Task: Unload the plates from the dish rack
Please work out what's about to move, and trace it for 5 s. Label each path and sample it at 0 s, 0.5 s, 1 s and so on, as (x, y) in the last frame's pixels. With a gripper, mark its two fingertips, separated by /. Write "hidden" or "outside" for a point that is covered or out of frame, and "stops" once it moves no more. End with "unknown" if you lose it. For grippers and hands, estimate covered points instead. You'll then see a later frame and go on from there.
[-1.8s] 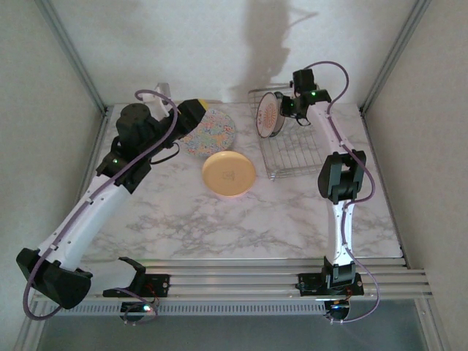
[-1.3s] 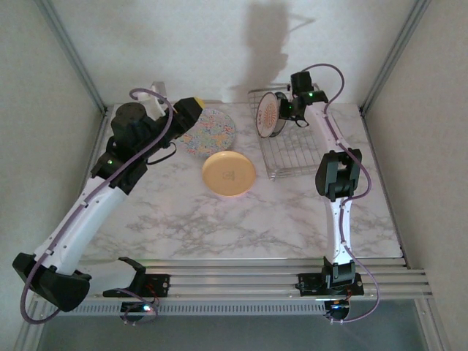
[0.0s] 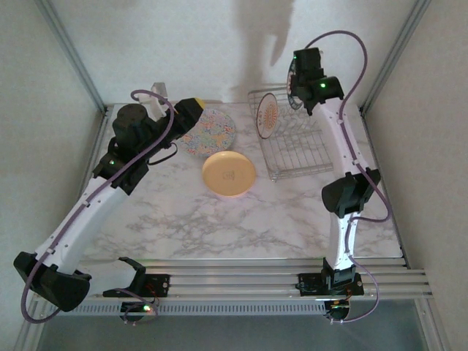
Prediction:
white plate with green lettered rim: (297, 82) (292, 93) (287, 105) (270, 111) (264, 112) (263, 116) (253, 134) (227, 166) (224, 174) (227, 173) (228, 173)
robot's left gripper: (197, 109)/(203, 103) (215, 112)/(222, 106) (238, 128)/(247, 122) (240, 126)/(248, 120) (242, 124)/(244, 122) (244, 122)/(244, 121) (234, 134)/(234, 133) (204, 179)/(205, 178) (207, 180)/(208, 179) (211, 179)/(212, 178) (210, 178)/(215, 174)
robot's right gripper: (308, 85)/(309, 85) (334, 89)/(335, 90) (305, 114)/(306, 114) (289, 120)/(290, 120) (282, 123)/(282, 124) (279, 123)/(284, 129) (284, 126)/(299, 137) (270, 151)/(293, 146) (266, 151)/(289, 146) stops

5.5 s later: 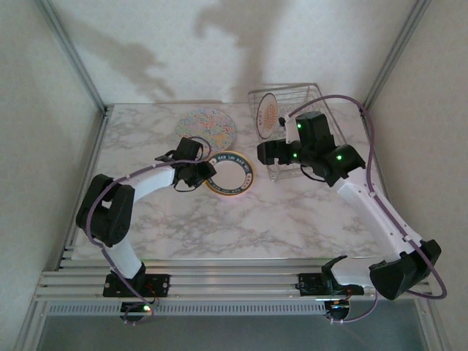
white plate with orange sunburst: (268, 116) (268, 116) (268, 116) (268, 116) (268, 116) (268, 115) (271, 109) (284, 90) (277, 101) (268, 113) (261, 116)
robot's left gripper: (207, 179)/(213, 174) (203, 178)/(211, 173) (200, 155)/(210, 147) (190, 120)/(199, 111) (182, 114)/(190, 106) (185, 114)/(193, 106) (185, 114)/(193, 106) (195, 116)/(202, 109) (224, 130)/(233, 121) (236, 130)/(244, 122) (239, 128)/(240, 126)
robot's right gripper: (261, 150)/(284, 146) (266, 146)/(290, 144) (278, 121)/(299, 123) (271, 115)/(284, 117) (273, 114)/(279, 115) (278, 113)/(279, 113) (277, 110)/(278, 110) (294, 88)/(295, 88) (306, 96)/(307, 97) (285, 119)/(286, 119) (277, 124)/(277, 124)

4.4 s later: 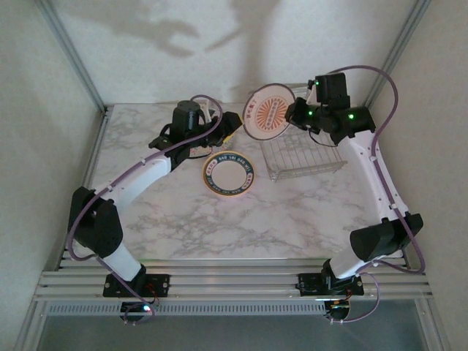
white plate with orange sunburst: (269, 112) (262, 115) (256, 119) (242, 139) (226, 165) (226, 171) stops
robot's left gripper: (235, 131)/(243, 122) (238, 130)/(242, 126) (238, 125)/(238, 124) (209, 153)/(210, 153) (204, 175)/(204, 174) (210, 176)/(211, 175) (209, 178)/(213, 174) (206, 177)/(216, 171) (197, 181)/(211, 173) (188, 181)/(208, 170) (143, 149)/(164, 132)
robot's right gripper: (289, 115)/(289, 115) (277, 124)/(278, 124) (272, 120)/(281, 131) (264, 151)/(286, 151) (260, 165)/(282, 161) (258, 166)/(280, 162) (257, 167)/(280, 163) (258, 165)/(281, 162) (260, 164)/(284, 161) (260, 163)/(287, 160) (314, 166)/(345, 173)

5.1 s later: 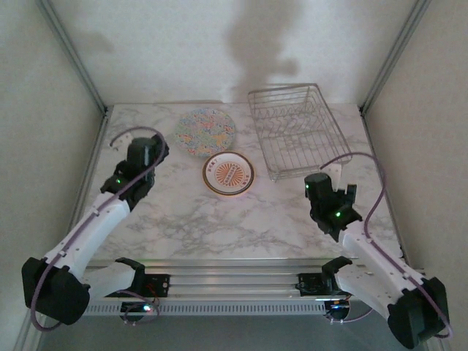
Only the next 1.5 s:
robot's left gripper: (132, 158)/(154, 140) (115, 175)/(140, 163) (121, 170)/(145, 160) (118, 178)/(143, 168)
robot's right gripper: (318, 180)/(347, 185) (311, 175)/(337, 178) (308, 171)/(333, 174) (308, 171)/(333, 174)

